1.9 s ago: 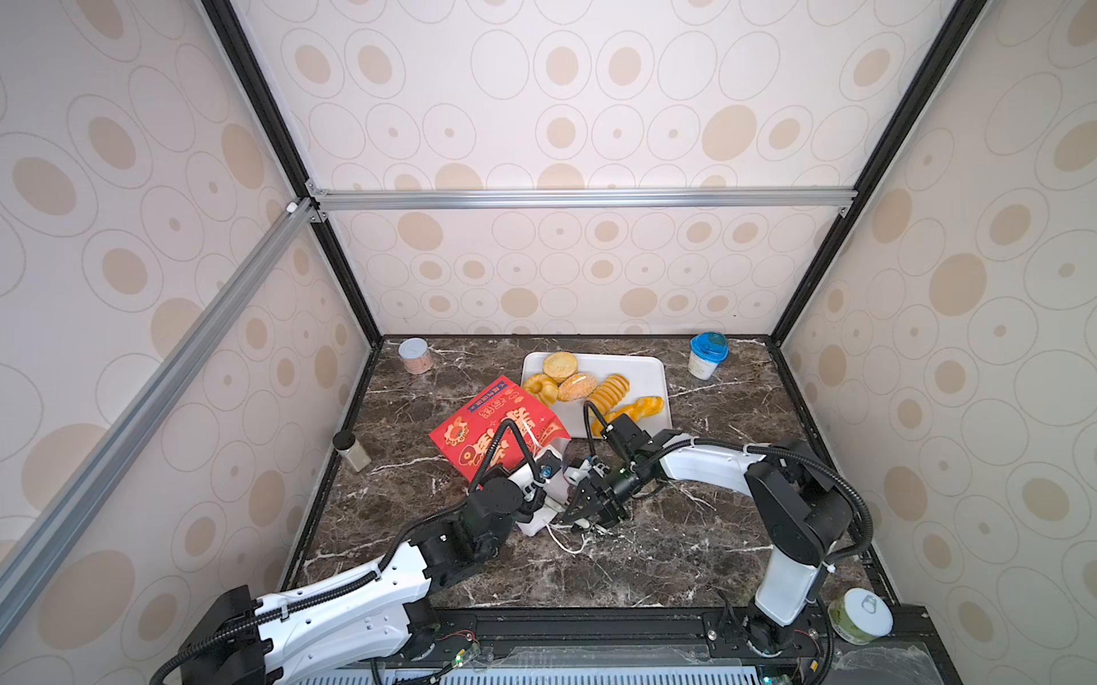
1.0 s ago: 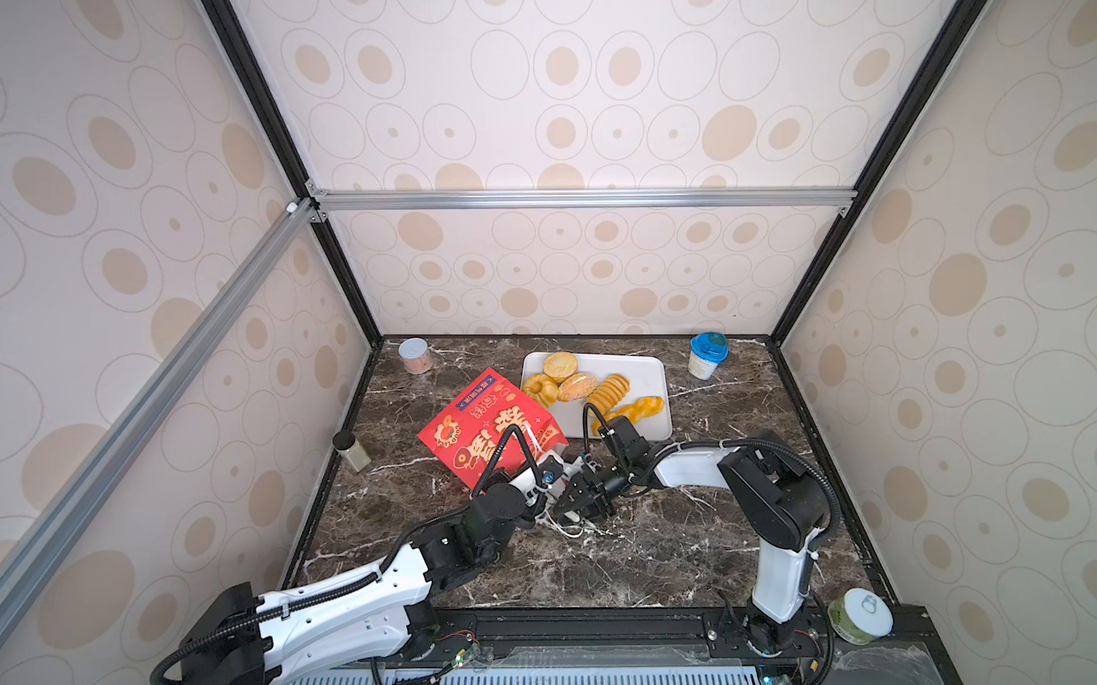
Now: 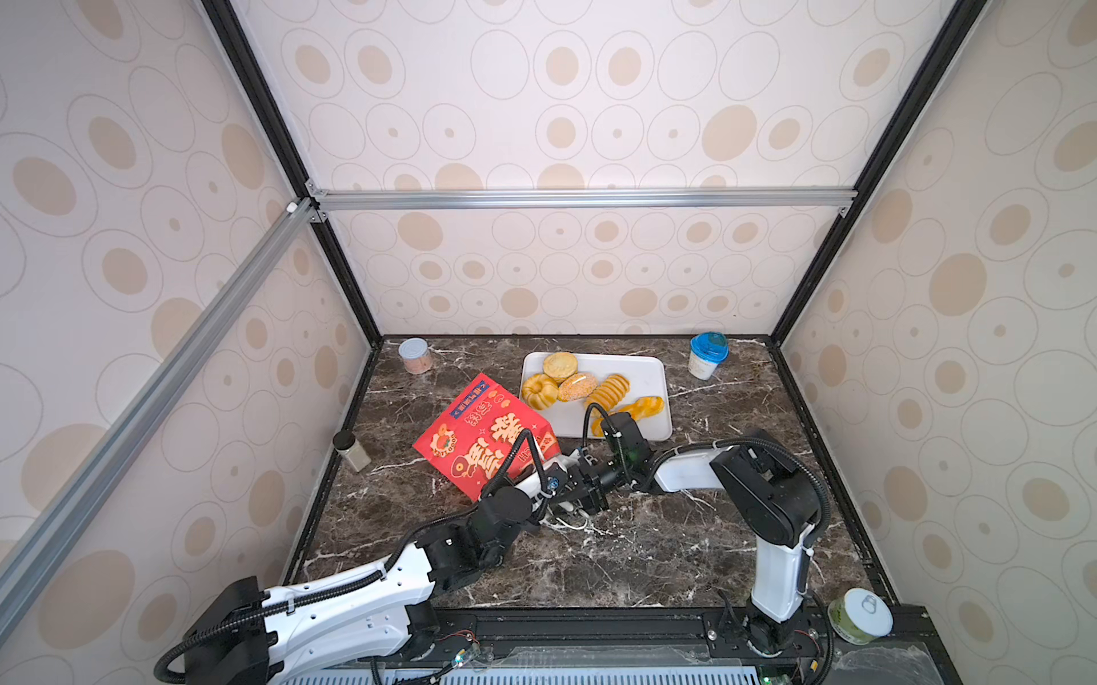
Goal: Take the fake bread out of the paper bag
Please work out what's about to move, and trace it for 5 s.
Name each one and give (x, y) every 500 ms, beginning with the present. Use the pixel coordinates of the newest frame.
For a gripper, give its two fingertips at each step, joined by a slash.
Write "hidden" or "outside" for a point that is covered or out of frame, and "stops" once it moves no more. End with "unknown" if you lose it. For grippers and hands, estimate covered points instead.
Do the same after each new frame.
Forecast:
red paper bag: (490, 442) (482, 442) (494, 454) (479, 442) (458, 436) (449, 435) (452, 434) (458, 438) (468, 433) (470, 430) (487, 402)
metal tongs with white tips: hidden hidden (542, 481) (555, 488) (584, 463) (627, 428) (604, 427) (599, 422) (605, 432) (612, 425) (649, 402)
oval yellow-orange fake bread: hidden hidden hidden (521, 466) (543, 439) (595, 396) (573, 403) (568, 404) (562, 416) (566, 414) (572, 413)
robot's left gripper: (531, 467)/(532, 468) (528, 469)/(529, 469) (525, 466)/(525, 466) (507, 438)/(507, 438) (494, 429)/(495, 429) (483, 421)/(484, 421) (476, 425)/(476, 425) (478, 429)/(479, 429) (484, 419)/(485, 420) (483, 418)/(484, 418) (479, 389)/(480, 389)
robot's right gripper: (549, 504)/(554, 515) (544, 501)/(546, 508) (558, 513)/(561, 518) (571, 521)/(575, 525) (593, 494)/(597, 497) (635, 451)/(637, 456) (605, 444)/(607, 450) (602, 441)/(606, 450) (617, 450)/(622, 458) (623, 448)/(630, 455) (652, 426)/(660, 431)

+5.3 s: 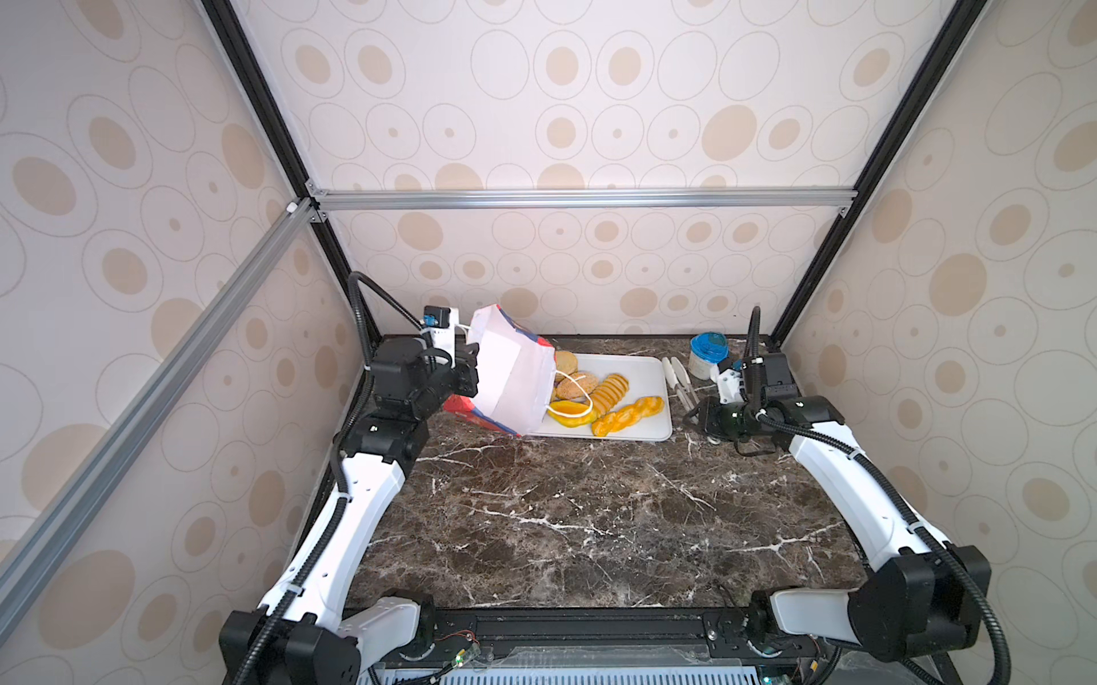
red paper bag: (495, 372) (497, 344) (494, 342) (491, 340) stops
metal tongs with white tips: (687, 394) (704, 433) stops
robot's left gripper: (476, 347)/(477, 347) (465, 310)/(465, 310) (465, 308)/(465, 307) (463, 301)/(463, 301) (462, 304)/(462, 304) (446, 315)/(463, 300) (422, 322)/(453, 307) (399, 357)/(439, 343) (402, 431)/(451, 426) (399, 452)/(444, 444) (399, 435)/(443, 427)
robot's right gripper: (684, 419)/(694, 421) (701, 453)/(712, 456) (693, 456)/(715, 460) (692, 446)/(727, 451) (700, 429)/(736, 434) (691, 427)/(726, 432) (685, 419)/(719, 422) (683, 409)/(725, 412) (693, 382)/(740, 378) (716, 438)/(761, 444) (704, 427)/(745, 430)

